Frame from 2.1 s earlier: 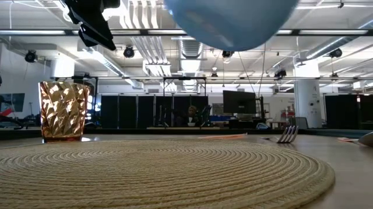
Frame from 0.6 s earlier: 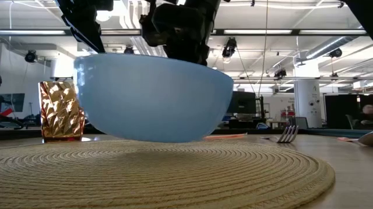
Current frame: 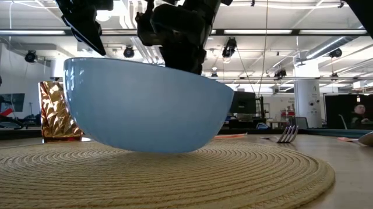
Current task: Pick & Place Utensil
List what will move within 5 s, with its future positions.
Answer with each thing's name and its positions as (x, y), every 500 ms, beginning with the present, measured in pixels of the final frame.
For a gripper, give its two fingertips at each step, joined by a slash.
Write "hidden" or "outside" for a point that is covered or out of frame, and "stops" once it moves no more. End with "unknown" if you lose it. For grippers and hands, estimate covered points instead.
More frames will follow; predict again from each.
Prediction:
light blue bowl: (148, 104) (150, 107) (148, 113) (146, 114) (146, 114) (146, 114) (143, 114) (139, 113) (133, 113) (124, 113) (122, 113)
robot's right gripper: (167, 100)/(167, 100) (167, 103)/(167, 103) (166, 103)/(167, 104) (184, 85)/(183, 88) (232, 53)/(228, 59) (258, 77)/(255, 80) (251, 102)/(250, 102) (239, 108)/(239, 108) (220, 98)/(220, 98) (233, 97)/(233, 97) (236, 65)/(236, 65)

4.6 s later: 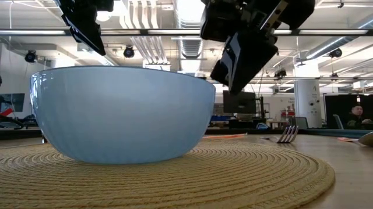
robot's right gripper: (233, 91)/(233, 91) (241, 60)/(241, 60) (256, 80)/(256, 80) (255, 97)/(255, 97) (264, 102)/(266, 103) (261, 103)/(269, 104) (269, 111)/(277, 112) (269, 121)/(278, 122) (271, 137)/(279, 137) (273, 135)/(281, 134) (274, 141)/(282, 140)

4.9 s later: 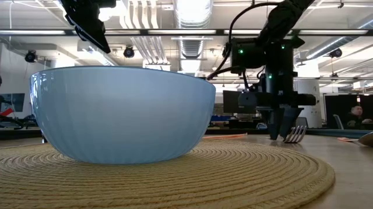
metal fork: (290, 136) (290, 137) (291, 133) (277, 108) (243, 73) (221, 37) (196, 33) (169, 38) (177, 41) stops
robot's left gripper: (108, 49)/(107, 44) (108, 49)/(107, 44) (114, 45)/(113, 39) (128, 36)/(129, 28) (143, 32)/(144, 23) (150, 17)/(149, 3) (161, 15)/(160, 1) (162, 16)/(162, 2) (164, 11)/outside (166, 5)/(166, 3) (166, 3)/(166, 3)
robot's right gripper: (274, 140)/(282, 139) (279, 143)/(283, 142) (280, 139)/(281, 139) (261, 108)/(262, 108) (227, 69)/(227, 70) (207, 26)/(208, 26) (185, 14)/(185, 14) (160, 24)/(160, 24) (170, 32)/(170, 32) stops

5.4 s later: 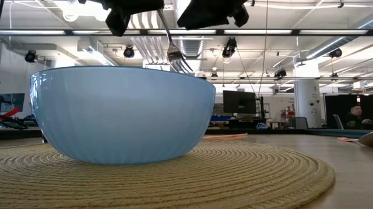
metal fork: (172, 42) (150, 29) (151, 51) (151, 70) hidden hidden hidden hidden hidden hidden hidden
robot's left gripper: (162, 4)/(162, 4) outside (154, 25)/(154, 25) (159, 43)/(159, 43) (162, 57)/(162, 57) (162, 70)/(162, 70) (157, 79)/(157, 79) (156, 80)/(156, 79) (154, 84)/(155, 79) (152, 85)/(153, 79) (151, 71)/(151, 65)
robot's right gripper: (180, 26)/(186, 28) (205, 15)/(211, 19) (216, 24)/(220, 27) (216, 24)/(219, 27) (216, 25)/(219, 27) (216, 25)/(219, 26) (216, 25)/(219, 27) (216, 25)/(219, 26) (216, 25)/(219, 27) (217, 25)/(219, 27) (234, 38)/(237, 40)

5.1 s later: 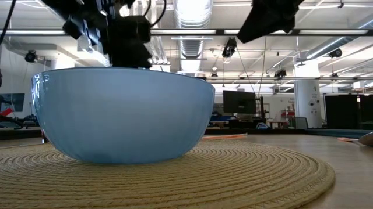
metal spoon: (364, 139) (364, 139) (364, 139) (364, 139) (364, 139) (364, 139) (365, 140) (361, 140) (340, 117) (286, 71) (247, 42)
robot's left gripper: (151, 65)/(152, 59) (159, 20)/(158, 14) (164, 17)/(163, 12) (165, 18)/(164, 14) (165, 24)/(164, 20) (166, 23)/(165, 20) (166, 24)/(165, 20) (166, 25)/(165, 22) (168, 20)/(167, 17) (166, 25)/(166, 22) (166, 24)/(165, 20)
robot's right gripper: (238, 39)/(241, 42) (282, 54)/(286, 58) (333, 86)/(340, 87) outside (366, 132)/outside (358, 137)/(371, 137) (359, 146)/(372, 146) (366, 146)/(367, 146) (325, 122)/(325, 122) (271, 71)/(271, 72) (236, 38)/(236, 38)

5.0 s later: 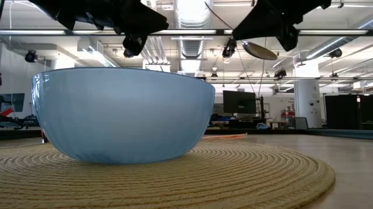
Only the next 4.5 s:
metal spoon: (245, 40) (220, 34) (198, 26) (195, 27) (197, 26) (198, 28) (195, 32) (195, 34) (195, 36) (195, 37)
robot's left gripper: (166, 24)/(165, 20) (166, 23)/(165, 20) (168, 17)/(167, 14) (175, 13)/(174, 9) (181, 12)/(180, 8) (182, 17)/(182, 6) (182, 10)/outside (181, 14)/(183, 6) (182, 9)/(182, 8) (182, 10)/(182, 10)
robot's right gripper: (234, 38)/(234, 38) (210, 30)/(210, 31) (190, 16)/(190, 16) (187, 18)/(187, 19) (189, 18)/(189, 19) (192, 21)/(192, 21) (189, 29)/(189, 29) (189, 29)/(190, 29) (189, 29)/(190, 29) (186, 27)/(190, 28)

